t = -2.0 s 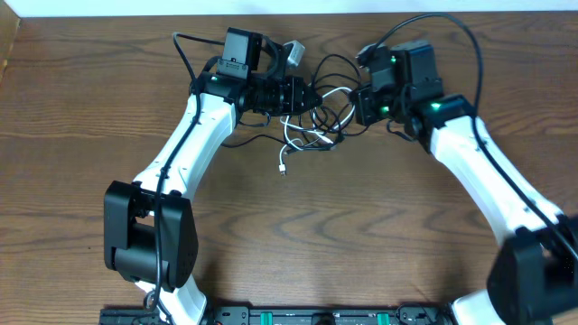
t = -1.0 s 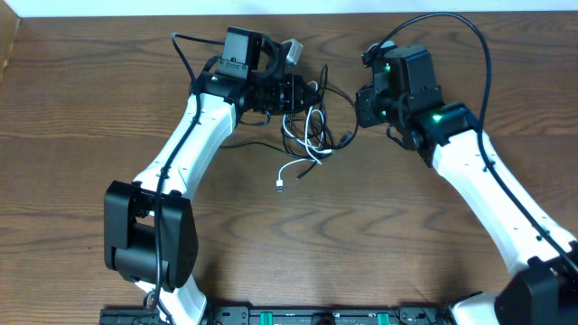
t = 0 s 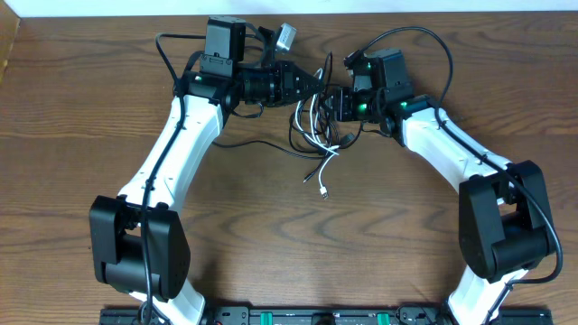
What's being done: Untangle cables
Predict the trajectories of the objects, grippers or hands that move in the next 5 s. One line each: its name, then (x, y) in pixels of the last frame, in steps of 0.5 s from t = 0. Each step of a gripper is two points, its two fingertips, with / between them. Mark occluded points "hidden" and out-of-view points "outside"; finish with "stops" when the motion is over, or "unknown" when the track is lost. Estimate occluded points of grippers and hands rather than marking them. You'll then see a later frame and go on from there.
white cable: (315, 129) (316, 129) (316, 129) (316, 129) (316, 128) (320, 138) (308, 144) (305, 145) (305, 145) (300, 141) (288, 132)
black cable: (314, 125) (312, 125) (310, 125) (307, 127) (303, 128) (312, 131) (308, 132) (306, 132) (306, 132) (301, 125) (292, 113)
robot's left gripper: (323, 86)/(324, 86) (323, 86)/(323, 85) (323, 86)/(323, 86) (323, 86)/(323, 86) (322, 86)/(323, 86) (312, 91)/(313, 90) (277, 105)/(298, 101) (294, 117)/(314, 117) (296, 121)/(314, 121) (302, 118)/(304, 119) (301, 85)/(302, 85)
robot's right gripper: (321, 101)/(334, 101) (312, 108)/(324, 110) (309, 109)/(316, 111) (307, 113)/(313, 115) (304, 119)/(304, 119) (339, 102)/(339, 102) (349, 98)/(349, 98) (352, 100)/(352, 100) (351, 100)/(352, 100) (347, 99)/(348, 99) (329, 95)/(334, 95)

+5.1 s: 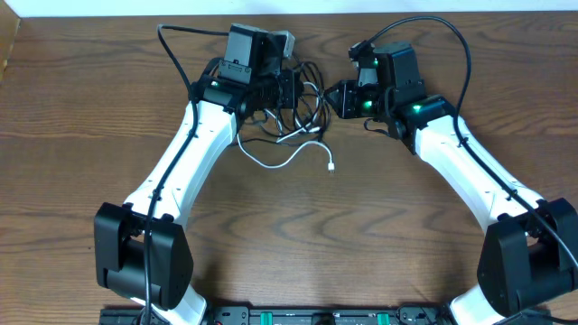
white cable: (285, 130) (284, 135) (284, 135) (282, 135) (281, 136) (279, 142) (277, 144) (276, 145) (276, 145) (276, 144) (283, 141)
robot's left gripper: (302, 86)/(303, 87) (303, 87)/(305, 87) (303, 87)/(305, 87) (303, 87)/(304, 87) (302, 87)/(304, 87) (297, 87)/(299, 87) (296, 88)/(297, 88) (301, 90)/(303, 90) (301, 90)/(303, 89) (301, 89)/(303, 89) (285, 87)/(286, 86)
robot's right gripper: (325, 94)/(333, 94) (310, 90)/(324, 90) (294, 86)/(305, 91) (291, 84)/(298, 88) (293, 85)/(293, 85) (307, 98)/(307, 98) (300, 103)/(308, 102) (289, 110)/(295, 109) (291, 119)/(297, 118) (291, 115)/(291, 115) (309, 98)/(309, 98)

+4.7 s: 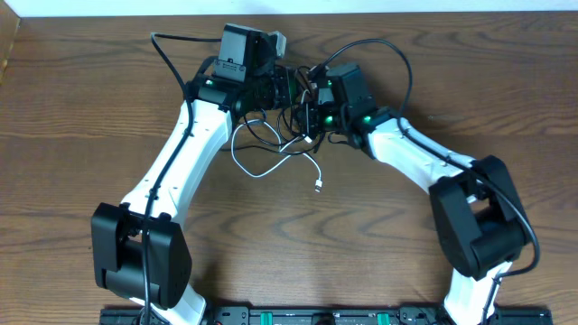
white cable: (276, 144) (287, 140) (300, 138) (330, 142) (369, 144) (357, 137) (329, 135) (290, 138) (279, 139) (282, 140) (285, 134)
black cable: (286, 115) (286, 114) (284, 113) (279, 113) (269, 108) (230, 91) (195, 93) (202, 97) (209, 98) (224, 98) (236, 93)
robot's left gripper: (300, 89)/(301, 88) (282, 89)/(283, 89) (276, 89)/(278, 89) (271, 90)/(273, 90) (262, 84)/(264, 84) (205, 59)/(206, 59) (175, 54)/(176, 53) (187, 59)/(188, 58) (195, 63)/(196, 62) (227, 61)/(228, 61) (235, 44)/(236, 43)
robot's right gripper: (294, 114)/(294, 114) (335, 88)/(335, 88) (382, 100)/(382, 100) (452, 99)/(452, 99) (509, 140)/(509, 140) (513, 158)/(513, 158) (503, 158)/(503, 158) (367, 129)/(367, 129) (361, 116)/(361, 116) (339, 115)/(378, 104) (305, 102)/(336, 79)

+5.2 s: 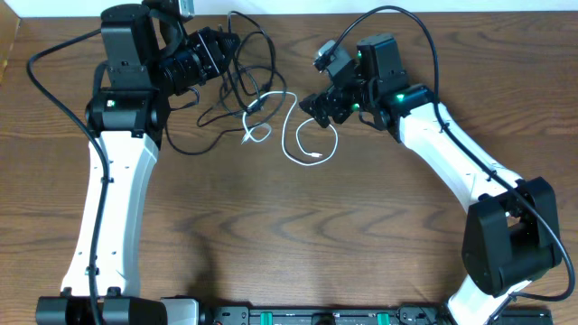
white cable: (289, 130) (290, 133) (294, 131) (308, 123) (348, 108) (379, 113) (398, 122) (385, 127) (384, 132) (386, 133) (390, 133)
black cable: (239, 89) (241, 89) (245, 88) (248, 86) (245, 89) (224, 98) (194, 113) (204, 110) (212, 110) stops
robot's left gripper: (237, 40)/(238, 40) (244, 44)/(245, 44) (248, 46)/(249, 46) (243, 44)/(244, 44) (221, 46)/(223, 45) (192, 60)/(194, 59) (179, 64)/(180, 64) (206, 65)/(207, 64) stops
robot's right gripper: (301, 105)/(327, 80) (288, 107)/(307, 81) (278, 101)/(289, 86) (331, 97)/(331, 97) (410, 106)/(410, 106) (440, 114)/(440, 114) (429, 118)/(439, 120) (369, 121)/(397, 111) (365, 132)/(389, 119) (349, 146)/(364, 137) (355, 145)/(362, 142)

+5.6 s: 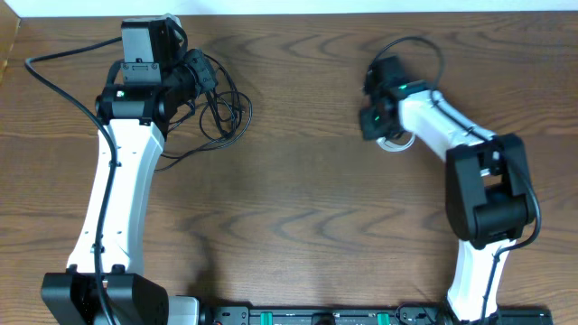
white cable: (394, 133) hidden (545, 74) stops
black cable: (215, 110) (219, 112) (238, 114) (242, 111) (245, 109) (247, 107) (247, 110) (247, 112) (248, 111) (259, 100) (266, 98)
robot's left gripper: (207, 69)/(209, 68) (214, 69)/(215, 69) (244, 74)/(245, 73) (249, 72)/(251, 72) (249, 71)/(251, 71) (252, 63)/(254, 63) (252, 64)/(254, 64) (252, 68)/(254, 68) (250, 73)/(251, 72) (220, 50)/(222, 49) (150, 43)/(152, 42)
robot's right gripper: (373, 130)/(373, 130) (468, 48)/(468, 48) (527, 52)/(527, 52) (526, 45)/(565, 64) (477, 51)/(521, 59) (374, 55)/(407, 50) (287, 105)/(307, 90) (266, 109)/(285, 95) (281, 96)/(281, 96) (361, 100)/(361, 100) (402, 107)/(402, 107)

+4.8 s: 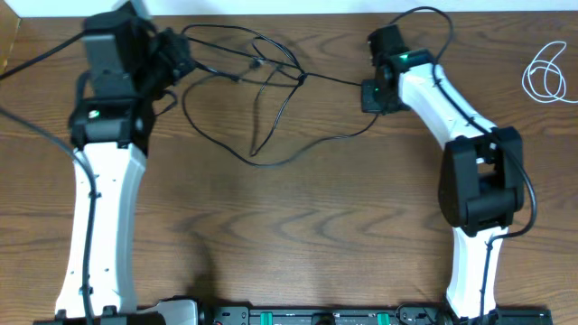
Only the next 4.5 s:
black cable: (266, 93) (265, 105) (263, 118) (267, 123) (274, 124) (270, 125) (261, 132) stops
robot's left gripper: (180, 41)/(182, 40) (155, 46)/(156, 45) (210, 55)/(211, 55) (228, 48)/(230, 48) (247, 53)/(249, 52) (249, 53)/(251, 53) (244, 60)/(247, 59) (232, 98)/(240, 94) (227, 125)/(236, 120) (227, 127)/(237, 122)
robot's right gripper: (380, 106)/(380, 106) (417, 110)/(417, 110) (367, 103)/(387, 99) (329, 83)/(345, 70) (265, 82)/(284, 79) (257, 81)/(267, 82) (270, 91)/(270, 91) (312, 88)/(320, 90) (313, 92)/(324, 93) (313, 93)/(326, 94)

